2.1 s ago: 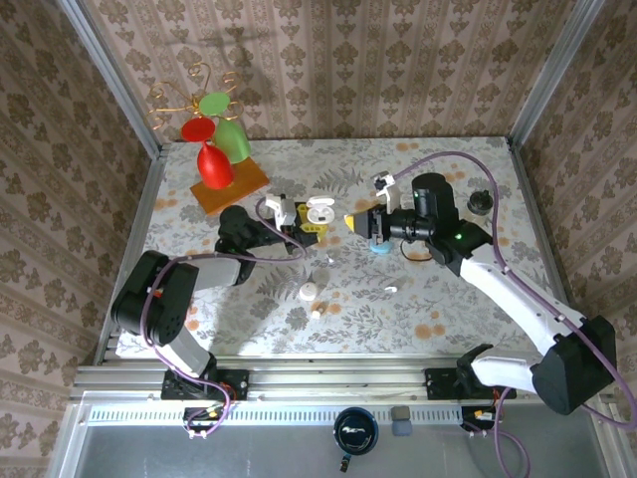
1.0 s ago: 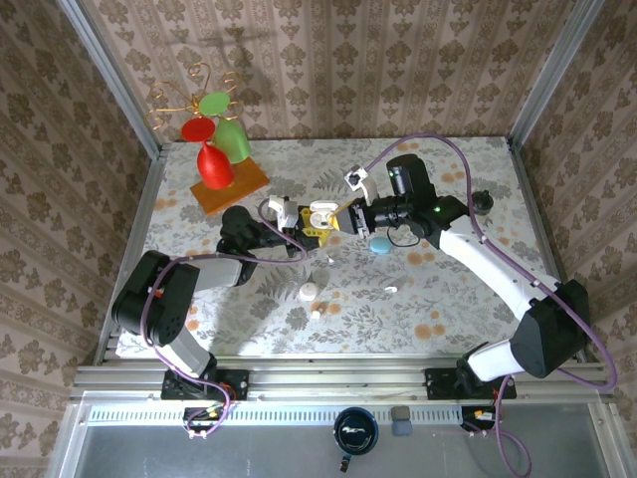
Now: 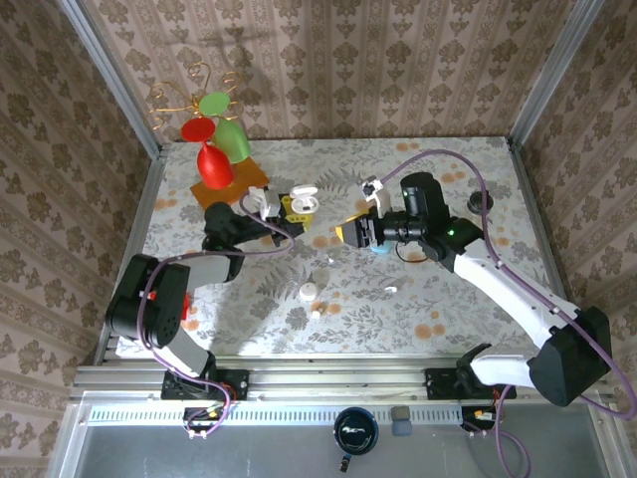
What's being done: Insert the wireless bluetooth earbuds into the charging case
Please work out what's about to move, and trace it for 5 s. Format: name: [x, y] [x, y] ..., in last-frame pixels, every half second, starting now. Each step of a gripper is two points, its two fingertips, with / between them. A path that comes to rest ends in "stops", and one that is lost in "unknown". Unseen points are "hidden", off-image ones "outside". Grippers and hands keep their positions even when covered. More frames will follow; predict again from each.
oval white charging case: [305, 200] [289, 195] [274, 190] [271, 190] [271, 191] [269, 191] stops
small white earbud 1: [310, 204] [295, 199] [280, 193] [277, 193] [277, 194] [275, 194] stops
robot's left gripper: [309, 203]/[313, 215] [289, 196]/[294, 206] [275, 193]/[281, 202] [275, 193]/[281, 203] [275, 194]/[281, 204] [273, 194]/[279, 204] stops
robot's right gripper: [337, 229]/[347, 222] [317, 288]/[328, 279] [309, 315]/[316, 305] [316, 314]/[319, 309] [321, 306]/[330, 295] [315, 322]/[328, 306] [323, 320]/[333, 308] [327, 317]/[333, 310] [340, 294]/[346, 288] [348, 283]/[358, 273] [350, 283]/[361, 271]

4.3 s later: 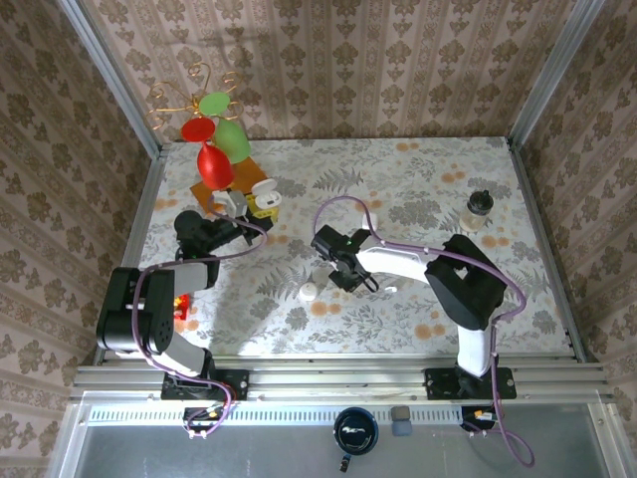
oval white charging case: [267, 194] [266, 194] [265, 193] [262, 193] [257, 191] [257, 191] [256, 191] [263, 192] [287, 195] [310, 200] [319, 205]
small white earbud 1: [273, 198] [272, 198] [271, 197] [269, 197] [264, 194] [264, 194] [263, 194] [269, 195] [293, 198] [316, 203] hidden
robot's left gripper: [271, 198]/[277, 208] [269, 197]/[276, 207] [269, 197]/[275, 206] [266, 196]/[273, 206] [261, 194]/[268, 203] [261, 194]/[268, 204] [260, 194]/[267, 204] [262, 194]/[269, 204] [292, 196]/[298, 206] [312, 200]/[318, 211] [322, 205]/[327, 217]
robot's right gripper: [349, 281]/[355, 275] [349, 283]/[360, 271] [355, 284]/[367, 272] [361, 284]/[373, 273] [351, 274]/[363, 264] [358, 280]/[365, 272] [358, 282]/[364, 275] [359, 279]/[363, 276] [371, 252]/[376, 250] [353, 225]/[359, 225] [330, 209]/[335, 209]

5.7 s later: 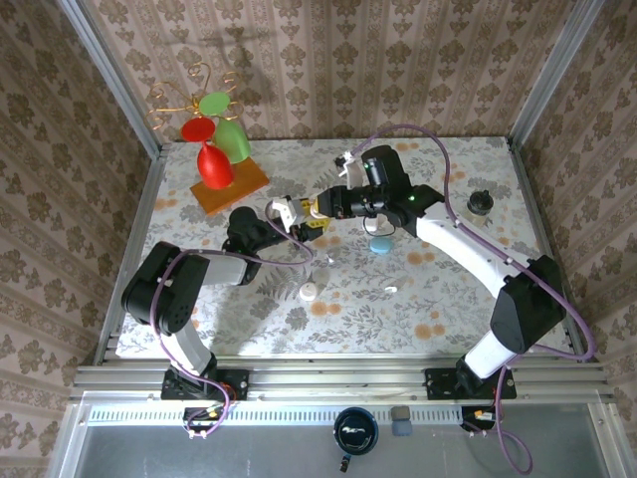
oval white charging case: [321, 206] [321, 205] [321, 205] [322, 204] [326, 210] [327, 205] [330, 201] [330, 198] [343, 201] [327, 224] [330, 226]
robot's left gripper: [325, 206]/[330, 218] [325, 204]/[330, 215] [325, 205]/[330, 216] [325, 204]/[330, 215] [330, 208]/[335, 220] [330, 205]/[336, 215] [335, 199]/[341, 209] [333, 193]/[344, 215] [315, 200]/[336, 229] [293, 204]/[320, 228] [271, 219]/[302, 235]
robot's right gripper: [315, 205]/[319, 205] [314, 206]/[319, 206] [312, 205]/[323, 205] [317, 196]/[328, 194] [313, 190]/[325, 189] [336, 189]/[352, 194] [330, 192]/[338, 202] [336, 192]/[338, 197] [348, 197]/[351, 202] [329, 219]/[334, 222] [331, 219]/[346, 222]

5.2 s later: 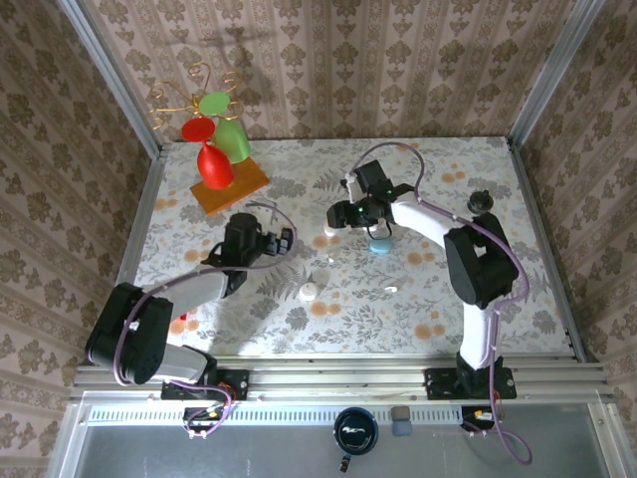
round white charging case: [309, 292] [309, 292] [309, 292] [309, 292] hidden hidden [353, 202] [349, 197] [345, 195] [338, 195] [329, 204]
robot's left gripper: [255, 218]/[288, 227] [226, 237]/[256, 227] [226, 241]/[255, 230] [226, 243]/[255, 233] [225, 241]/[254, 230] [252, 216]/[280, 215] [305, 208]/[328, 225] [330, 193]/[347, 208] [339, 192]/[350, 203] [341, 194]/[346, 200] [326, 205]/[328, 211]
robot's right gripper: [330, 221]/[347, 220] [308, 277]/[326, 256] [302, 298]/[316, 272] [305, 299]/[314, 279] [308, 288]/[317, 275] [335, 217]/[348, 218] [351, 197]/[357, 207] [348, 187]/[351, 198] [346, 186]/[348, 197] [343, 185]/[348, 199] [342, 206]/[353, 199]

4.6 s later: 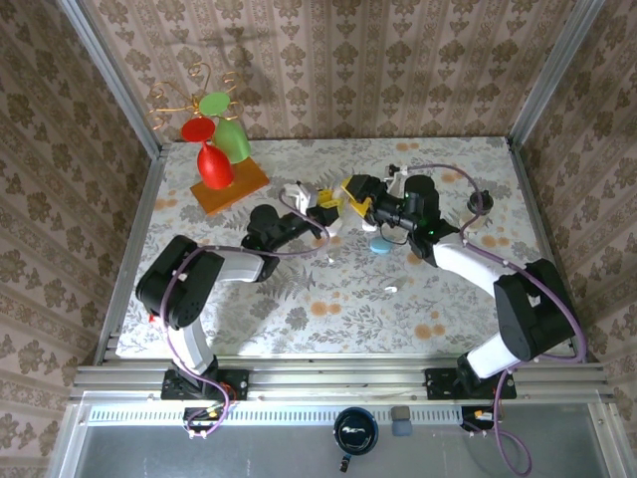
round white charging case: [336, 195] [329, 206] [329, 219] [329, 219] [328, 218] [324, 213] [324, 214] [322, 211] [322, 217] [322, 223] [321, 226]
robot's left gripper: [338, 194]/[342, 199] [327, 211]/[329, 217] [328, 218]/[329, 224] [329, 219]/[329, 224] [330, 219]/[330, 229] [329, 215]/[331, 228] [330, 219]/[330, 224] [328, 219]/[329, 224] [324, 228]/[325, 234] stops
robot's right gripper: [344, 183]/[351, 198] [340, 218]/[350, 206] [338, 227]/[341, 216] [335, 226]/[339, 213] [333, 221]/[334, 218] [329, 213]/[330, 210] [329, 216]/[330, 212] [332, 201]/[342, 190] [351, 194]/[366, 192] [396, 254]/[412, 260] [389, 280]/[401, 288]

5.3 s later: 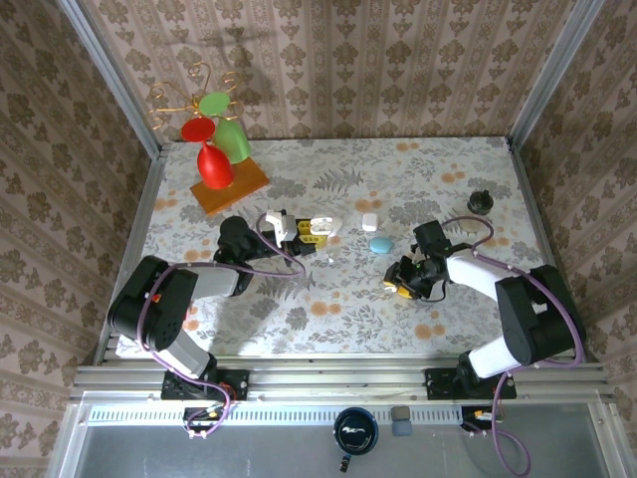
white stemmed earbud: [391, 290] [387, 286] [384, 283] [383, 283] [383, 284] [382, 285] [380, 282] [376, 263] [363, 247] [340, 231] [330, 228]
robot's right gripper: [386, 282]/[397, 290] [382, 280]/[393, 286] [378, 273]/[389, 277] [378, 274]/[392, 275] [378, 280]/[390, 279] [379, 281]/[388, 280] [380, 278]/[387, 278] [375, 253]/[381, 253] [364, 236]/[371, 235] [340, 218]/[347, 217] [330, 219]/[337, 218]

